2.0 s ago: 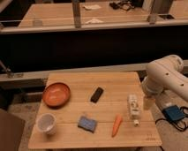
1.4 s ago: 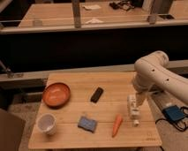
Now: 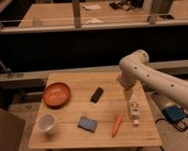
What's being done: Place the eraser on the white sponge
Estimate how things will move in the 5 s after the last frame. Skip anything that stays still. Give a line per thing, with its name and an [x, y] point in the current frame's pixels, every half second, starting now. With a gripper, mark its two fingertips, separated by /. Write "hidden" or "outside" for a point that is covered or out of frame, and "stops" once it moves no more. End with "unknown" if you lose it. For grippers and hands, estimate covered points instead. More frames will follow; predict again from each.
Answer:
robot's right gripper: [126, 100]/[116, 82] [123, 99]/[112, 83] [120, 98]/[108, 84] [117, 99]/[105, 85] [115, 99]/[103, 86] [113, 99]/[100, 87] [111, 99]/[98, 88] [109, 99]/[95, 88] [106, 99]/[95, 90] [104, 98]/[97, 92] [102, 96]/[99, 94]

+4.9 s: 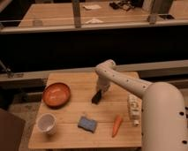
black rectangular eraser: [98, 96] [100, 99] [100, 99] [100, 100] [100, 100] [100, 100] [100, 100] [99, 100] [99, 100] [100, 100] [101, 101]
robot's right gripper: [102, 97]/[98, 94] [102, 96]/[100, 95] [105, 98]/[98, 93] [105, 99]/[98, 93] [103, 99]/[99, 94] [104, 100]/[97, 93] [105, 102]/[95, 93] [104, 104]/[95, 96] [102, 101]/[98, 97] [102, 101]/[99, 99] [103, 101]/[100, 98]

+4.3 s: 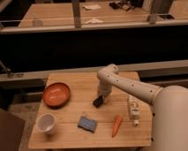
black rectangular eraser: [100, 100] [101, 100] [101, 101] [102, 103] [101, 104] [100, 105] [99, 107] [98, 109] [97, 111] [96, 113] [95, 115]
robot's right gripper: [101, 101]/[99, 98] [102, 100]/[100, 98] [103, 101]/[100, 98] [103, 103]/[100, 100] [103, 104]/[100, 101] [102, 105]/[99, 103] [101, 106]/[98, 104] [100, 108]/[97, 106] [99, 110]/[96, 108] [98, 112]/[95, 110] [98, 114]/[95, 111]

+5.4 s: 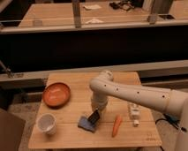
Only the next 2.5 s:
black rectangular eraser: [95, 117] [94, 118] [93, 118] [92, 119] [90, 120] [89, 120]
robot's right gripper: [97, 115]/[94, 112] [96, 116]/[93, 114] [95, 117]/[92, 114] [94, 118]/[90, 115] [93, 118]/[89, 115] [93, 118]/[87, 115]

